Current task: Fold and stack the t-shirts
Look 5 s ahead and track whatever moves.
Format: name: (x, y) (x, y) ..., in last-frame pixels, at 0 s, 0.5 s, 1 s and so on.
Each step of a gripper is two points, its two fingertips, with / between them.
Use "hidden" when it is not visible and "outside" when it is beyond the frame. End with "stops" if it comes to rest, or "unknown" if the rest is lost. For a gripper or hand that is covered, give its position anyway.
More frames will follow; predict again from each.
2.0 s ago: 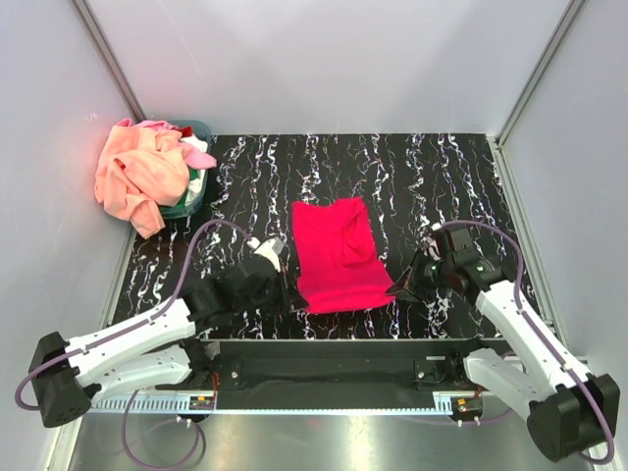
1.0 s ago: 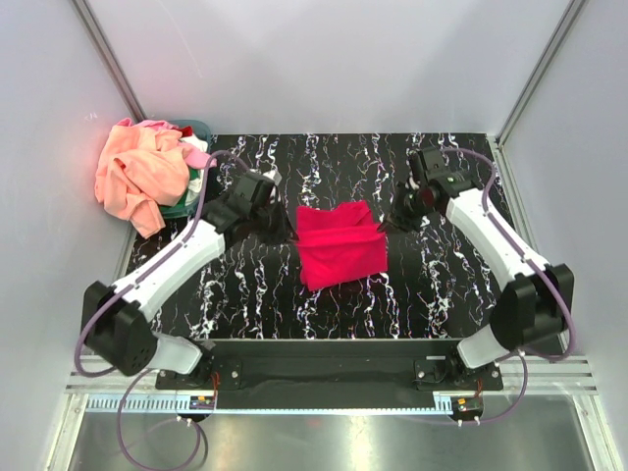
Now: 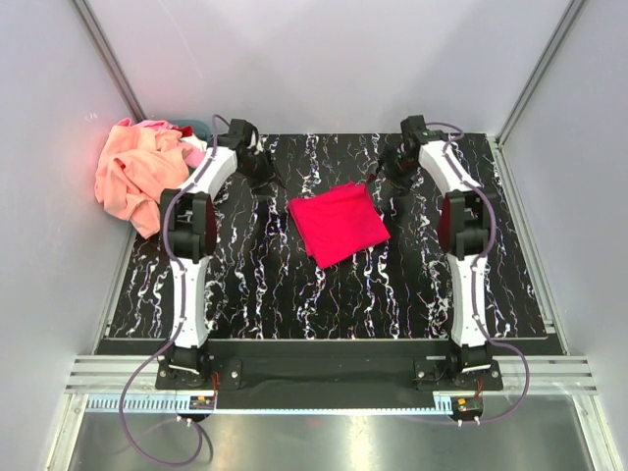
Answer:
red t-shirt: (339, 224) (334, 230) (328, 238) (335, 249) (341, 246) (346, 242) (343, 242) (339, 241) (335, 239) stops
robot's left gripper: (274, 194)/(285, 187) (299, 200)/(310, 197) (295, 235)/(305, 233) (313, 251)/(322, 251) (330, 255)/(338, 255) (327, 271)/(333, 271) (331, 219)/(343, 219) (312, 221)/(321, 218) (301, 210)/(310, 207) (264, 200)/(280, 197) (235, 254)/(253, 252)
robot's right gripper: (367, 185)/(386, 197) (368, 209)/(379, 217) (346, 257)/(355, 262) (348, 236)/(365, 240) (361, 225)/(365, 228) (359, 211)/(363, 218) (363, 184)/(368, 191) (361, 207)/(363, 210) (358, 200)/(364, 210) (373, 198)/(386, 210) (372, 236)/(384, 247)

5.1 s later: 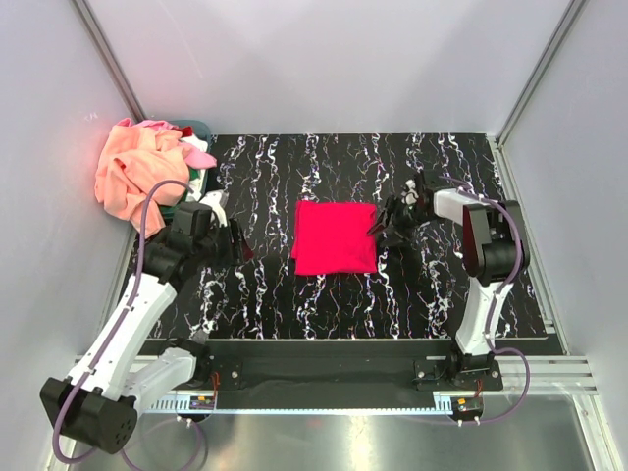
red t-shirt: (335, 238) (343, 230) (406, 189) (453, 171) (454, 171) (455, 169) (457, 166) (461, 162) (464, 158) stops
robot's left gripper: (233, 256)/(251, 254) (227, 258)/(246, 256) (229, 260)/(247, 258) (232, 260)/(250, 258) (232, 259)/(249, 257) (230, 257)/(248, 256) (230, 257)/(248, 255) (230, 258)/(248, 256) (230, 258)/(248, 256) (228, 256)/(247, 254) (215, 254)/(248, 251)
robot's right gripper: (368, 234)/(381, 245) (376, 226)/(376, 226) (440, 188)/(440, 188) (480, 158)/(502, 165) (469, 151)/(495, 165) (430, 170)/(447, 187) (439, 160)/(456, 176) (445, 154)/(462, 169) (444, 151)/(461, 167) (396, 142)/(417, 158) (341, 272)/(364, 276)

